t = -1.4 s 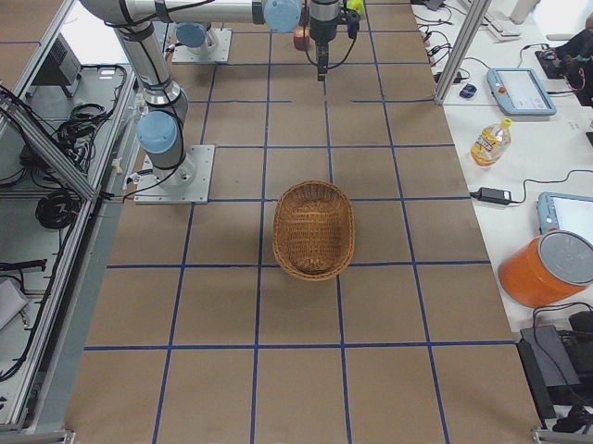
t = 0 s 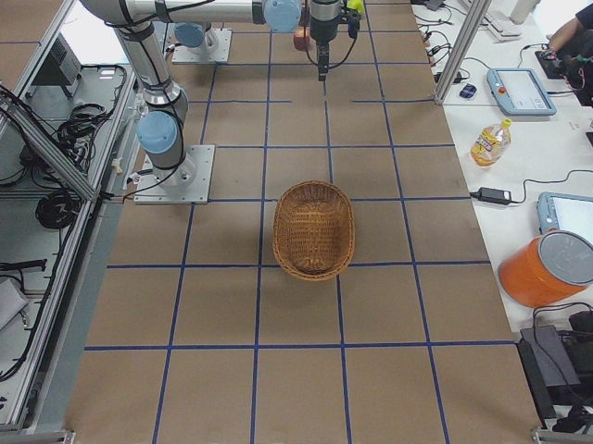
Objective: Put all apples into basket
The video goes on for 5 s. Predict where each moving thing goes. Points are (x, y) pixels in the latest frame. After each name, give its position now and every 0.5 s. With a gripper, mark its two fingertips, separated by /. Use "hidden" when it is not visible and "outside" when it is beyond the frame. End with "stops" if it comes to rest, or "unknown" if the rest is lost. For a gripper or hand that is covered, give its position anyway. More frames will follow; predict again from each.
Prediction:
red-yellow apple: (302, 39) (302, 39) (302, 39) (302, 39) (302, 39) (302, 39) hidden hidden hidden (339, 94) (339, 94)
robot's left gripper: outside (309, 3)/(309, 15) (306, 14)/(306, 26) (301, 21)/(302, 33) (302, 28)/(303, 39) (302, 37)/(304, 46) (314, 38)/(317, 46) (332, 63)/(335, 71) (336, 86)/(339, 95) (342, 66)/(347, 75) (334, 15)/(336, 27)
robot's right gripper: (321, 61)/(322, 80) (321, 61)/(322, 80) (321, 61)/(322, 80) (322, 62)/(323, 81) (326, 62)/(327, 81) (326, 62)/(327, 81) (326, 62)/(327, 81) (326, 62)/(327, 82) (325, 62)/(327, 81) (330, 62)/(331, 81) (343, 64)/(344, 82)

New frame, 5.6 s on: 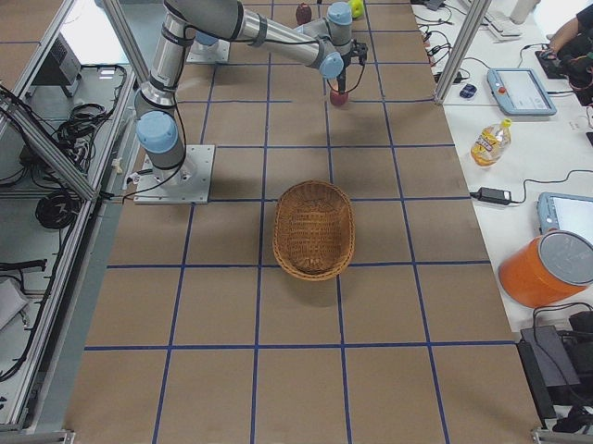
red-yellow apple: (339, 94) (339, 94) (339, 124) (338, 158) (329, 197) (313, 240) (312, 246) stops
dark red apple: (304, 14) (304, 14) (311, 14) (320, 13) (327, 35) (334, 73) hidden hidden hidden (336, 93) (336, 93)
robot's left gripper: outside/(318, 4) (305, 2)/(305, 11) (303, 13)/(302, 21) (313, 6)/(312, 14) (330, 37)/(333, 45) (331, 73)/(336, 81) (333, 84)/(339, 92) (344, 37)/(349, 46) outside/(347, 1) outside outside
robot's right gripper: (341, 78)/(342, 94) (340, 91)/(342, 105) (355, 93)/(356, 106) (350, 138)/(353, 155) (326, 207)/(332, 226) (314, 231)/(323, 255) (320, 191)/(329, 215) (338, 130)/(340, 150) (349, 91)/(348, 109) (348, 78)/(346, 95) (343, 87)/(341, 103)

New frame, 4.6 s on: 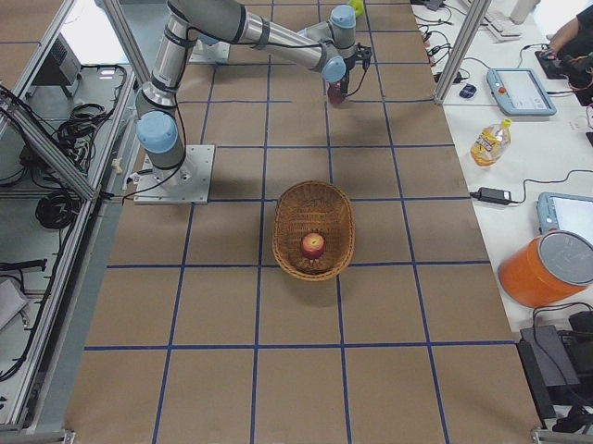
dark red apple: (336, 93) (336, 93) (338, 95) (343, 101) (331, 149) (317, 205) (315, 217) (316, 222) stops
green apple: (355, 8) (355, 8) (355, 8) (355, 8) (357, 7) (360, 5) hidden hidden hidden (326, 90) (326, 90)
robot's left gripper: outside outside outside/(349, 1) (351, 3)/(353, 8) (353, 7)/(355, 12) (359, 3)/(359, 9) (343, 36)/(346, 43) (329, 77)/(331, 87) (329, 80)/(331, 91) (339, 31)/(341, 42) outside
robot's right gripper: (347, 79)/(345, 96) (343, 88)/(341, 104) (341, 89)/(340, 102) (348, 95)/(348, 109) (343, 139)/(346, 156) (323, 201)/(327, 220) (319, 208)/(325, 231) (330, 168)/(336, 190) (339, 114)/(338, 133) (340, 87)/(336, 105) (340, 76)/(336, 92)

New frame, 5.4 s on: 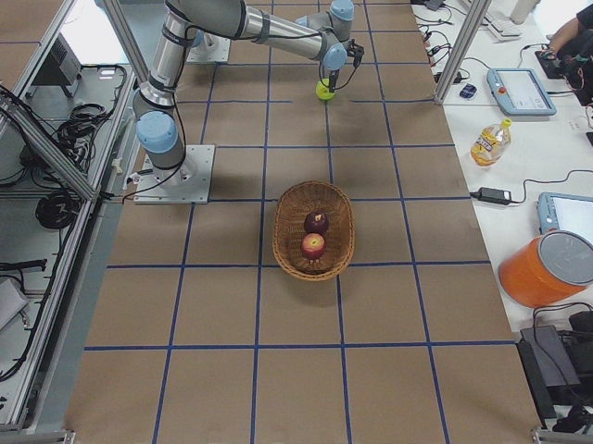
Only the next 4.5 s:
green apple: (326, 90) (326, 90) (332, 95) (336, 107) (327, 147) (318, 171) (309, 188) (302, 203) stops
robot's right gripper: (335, 77)/(331, 92) (331, 84)/(328, 98) (331, 87)/(331, 98) (343, 100)/(343, 114) (333, 140)/(335, 156) (321, 182)/(324, 199) (321, 185)/(326, 206) (327, 137)/(329, 161) (326, 74)/(322, 94) (327, 56)/(326, 75)

